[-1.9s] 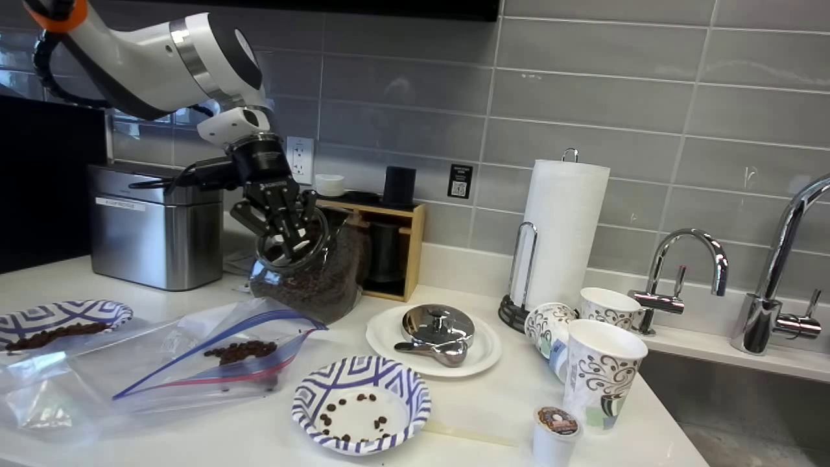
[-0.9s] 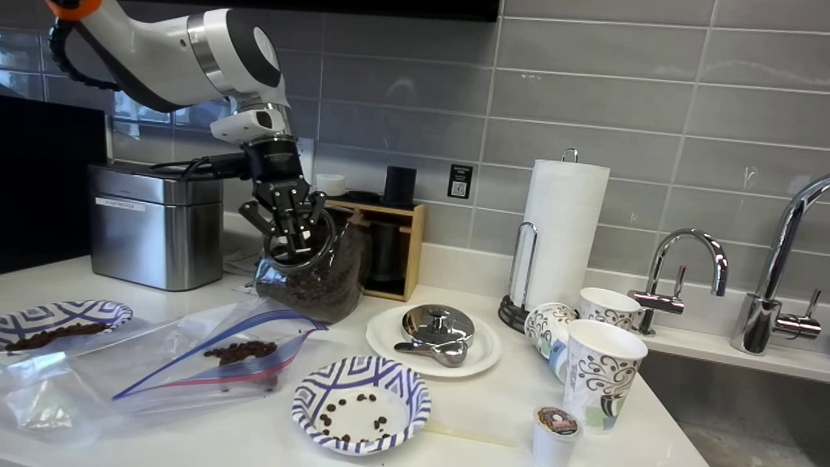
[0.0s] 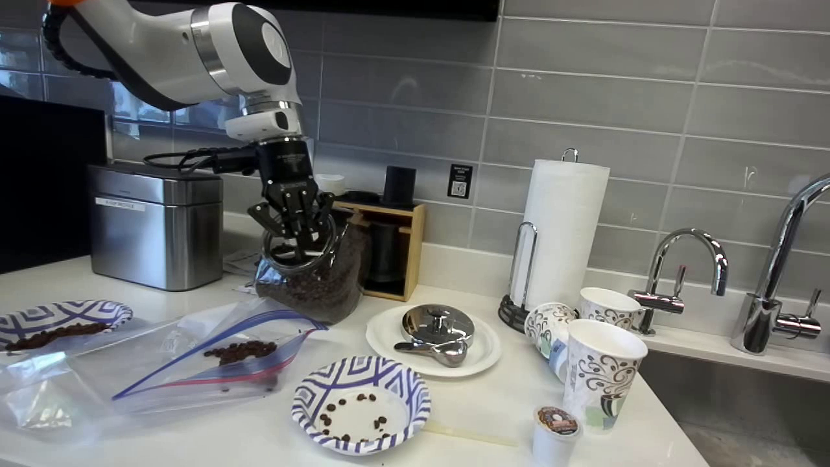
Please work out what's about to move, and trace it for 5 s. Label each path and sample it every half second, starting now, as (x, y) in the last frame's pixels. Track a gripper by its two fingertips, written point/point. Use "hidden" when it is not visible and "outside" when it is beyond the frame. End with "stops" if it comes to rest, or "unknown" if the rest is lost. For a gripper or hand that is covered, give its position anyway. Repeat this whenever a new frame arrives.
white plastic spoon: (301, 252) (298, 249) (296, 249) (296, 248) (306, 246) (319, 249) (342, 270) (363, 288) (379, 293) (396, 284) (410, 268)
gripper: (304, 261)/(311, 258) (307, 258)/(314, 256) (300, 256)/(307, 254) (301, 256)/(309, 254) (310, 253)/(318, 251) (324, 255)/(331, 253) (349, 272)/(356, 269) (385, 302)/(391, 298) (418, 300)/(424, 296) (436, 281)/(440, 278) (446, 267)/(450, 266)

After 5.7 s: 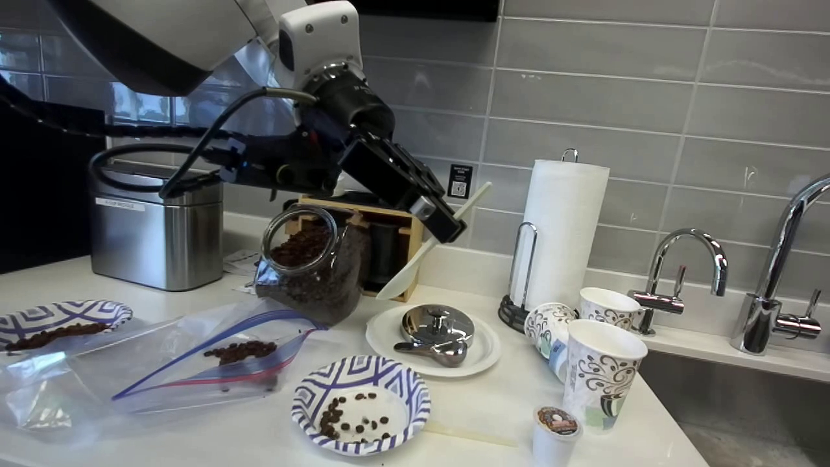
white plastic spoon: (431, 244) (431, 231) (432, 219) (433, 211) (436, 266) (428, 303) (376, 318) (357, 334) (354, 351) (356, 368) (359, 386)
gripper: (454, 234)/(459, 234) (455, 209)/(461, 210) (452, 187)/(458, 188) (451, 193)/(458, 193) (458, 262)/(462, 259) (446, 307)/(449, 303) (395, 329)/(398, 324) (375, 347)/(378, 343) (368, 370)/(371, 366) (371, 390)/(374, 385) (376, 400)/(380, 395)

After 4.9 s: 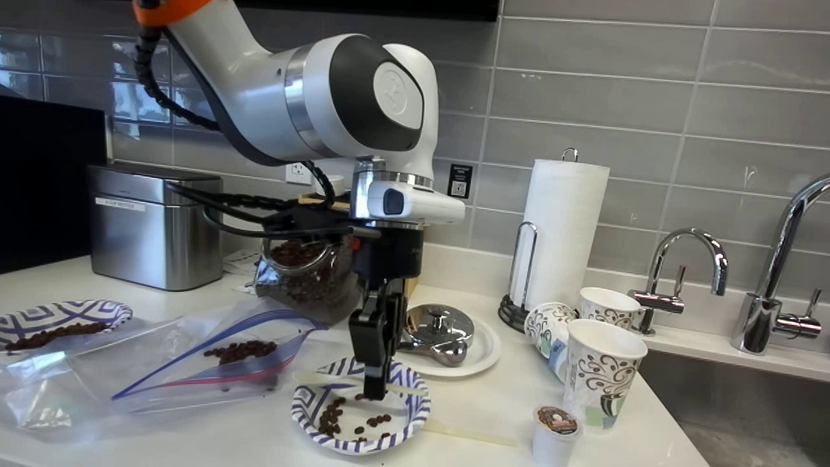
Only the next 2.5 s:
white plastic spoon: (358, 383) (369, 405) (372, 413) stops
gripper: (375, 399)/(379, 394) (377, 401)/(385, 391) (373, 396)/(395, 370) (394, 360)/(403, 329) (425, 341)/(401, 308) (423, 332)/(374, 304)

